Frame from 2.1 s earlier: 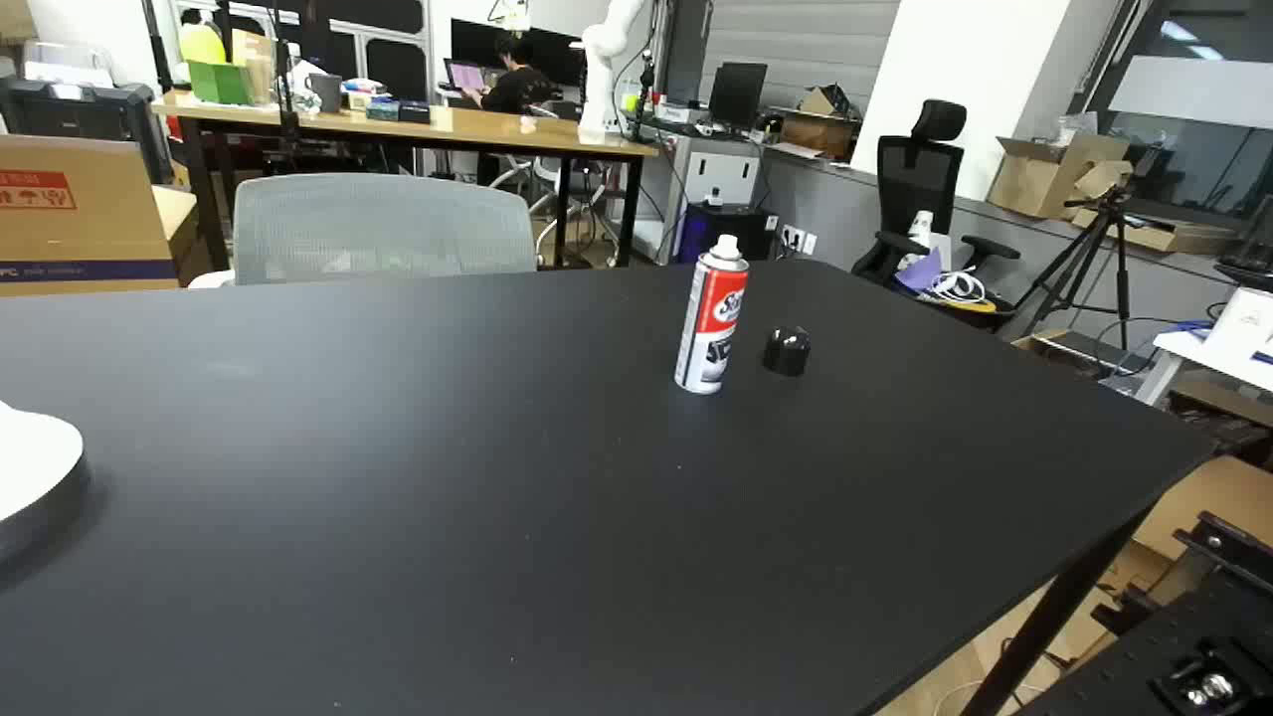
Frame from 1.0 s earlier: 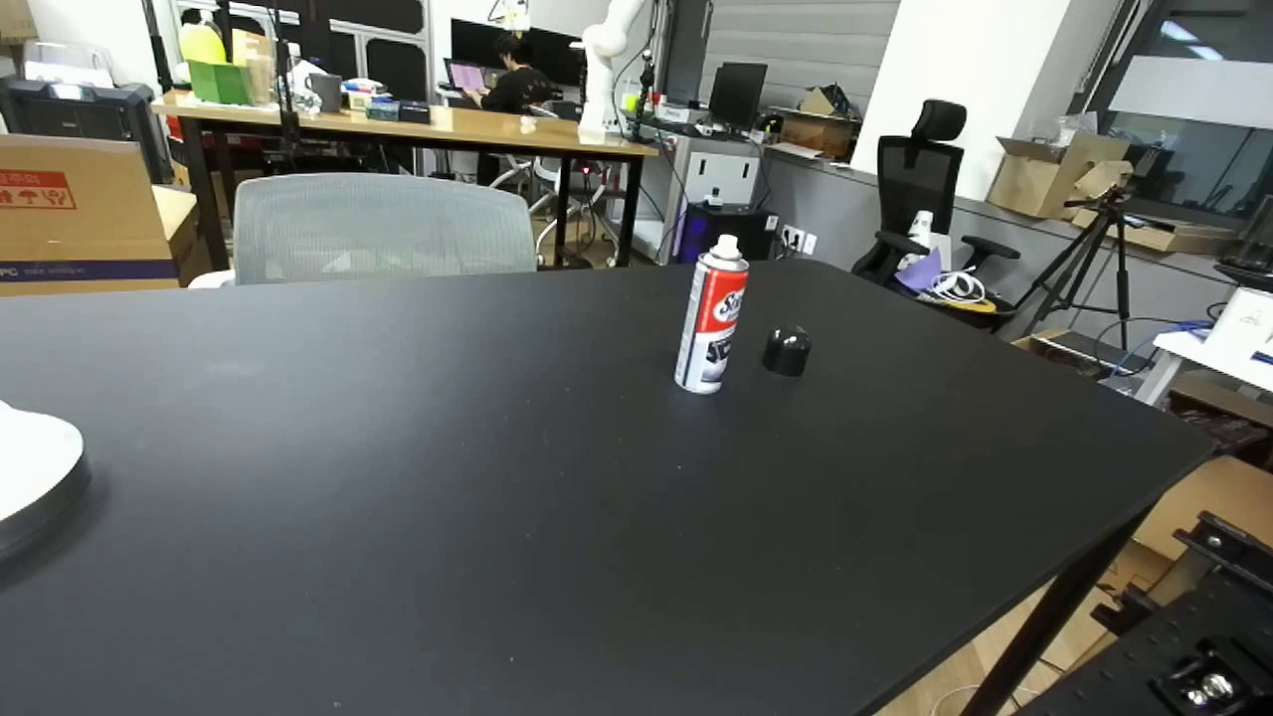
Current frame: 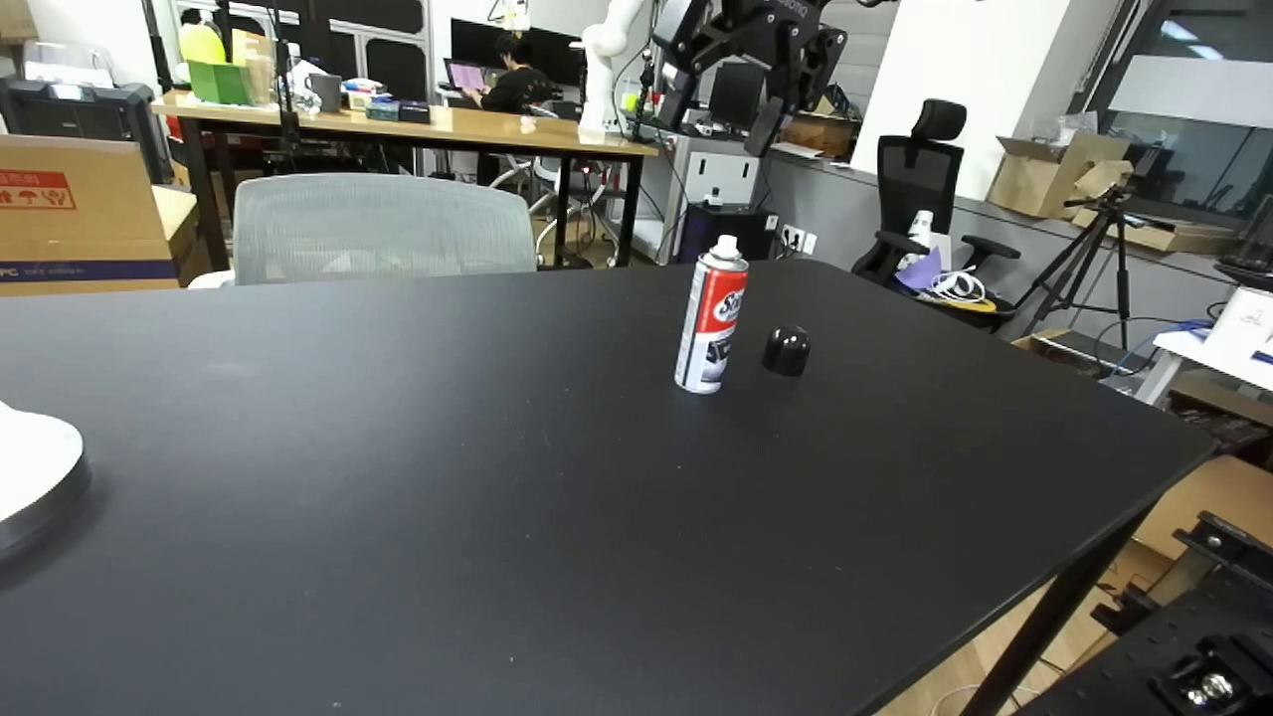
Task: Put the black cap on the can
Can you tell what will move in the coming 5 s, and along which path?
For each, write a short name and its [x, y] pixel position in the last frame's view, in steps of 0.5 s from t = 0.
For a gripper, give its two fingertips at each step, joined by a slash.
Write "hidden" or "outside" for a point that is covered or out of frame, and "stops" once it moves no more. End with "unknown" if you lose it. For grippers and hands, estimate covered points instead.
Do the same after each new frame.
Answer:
gripper: [749, 151]/[672, 127] [765, 160]/[688, 147] [854, 231]/[776, 228] [845, 282]/[772, 278] [841, 282]/[769, 278] [847, 283]/[776, 278] [860, 289]/[793, 284] [821, 309]/[759, 306] [803, 324]/[743, 322] [816, 334]/[756, 332] [812, 347]/[775, 346]

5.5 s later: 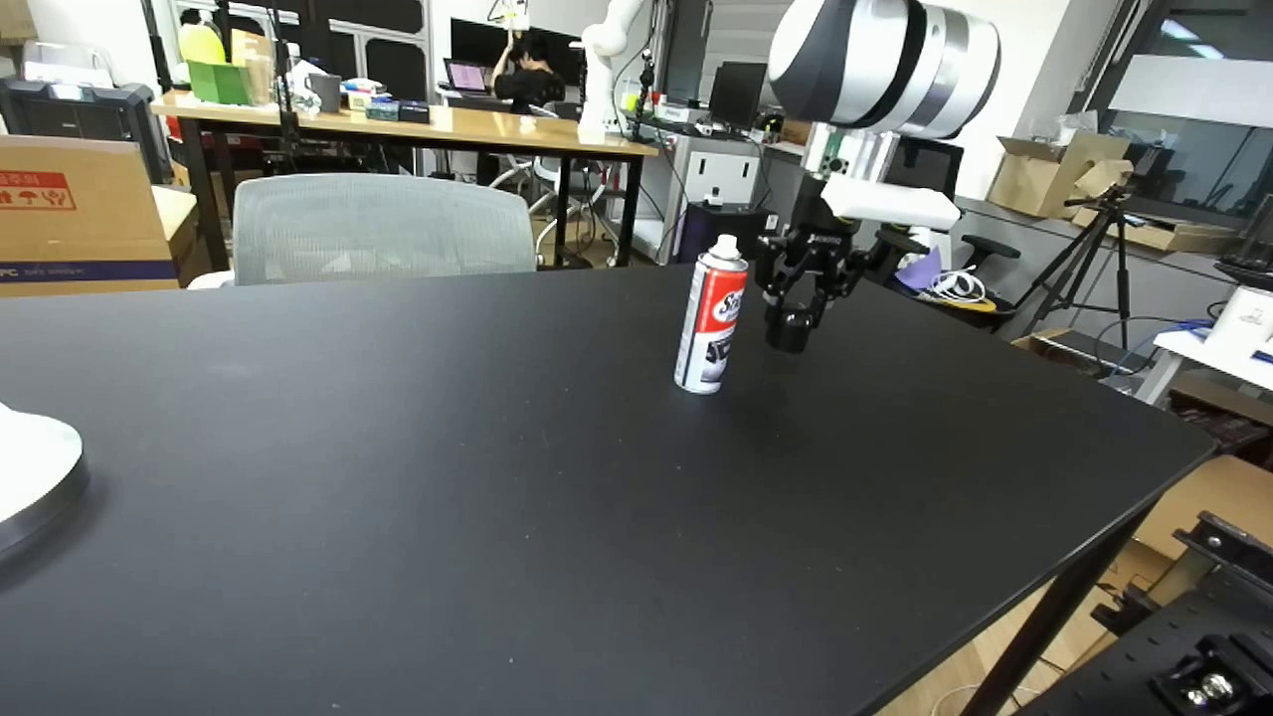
black cap: [788, 328] [751, 244] [716, 171] [692, 174] [686, 180] [711, 186] [733, 194] [745, 205] [750, 216] [736, 226] [728, 232]
gripper: [811, 323]/[775, 322] [792, 234]/[755, 235] [735, 163]/[692, 162] [718, 164]/[671, 163] [707, 171]/[660, 165] [741, 171]/[695, 165] [760, 197]/[714, 192] [774, 212]/[728, 208] [776, 207]/[731, 204] [767, 215]/[723, 212] [748, 226]/[703, 221]

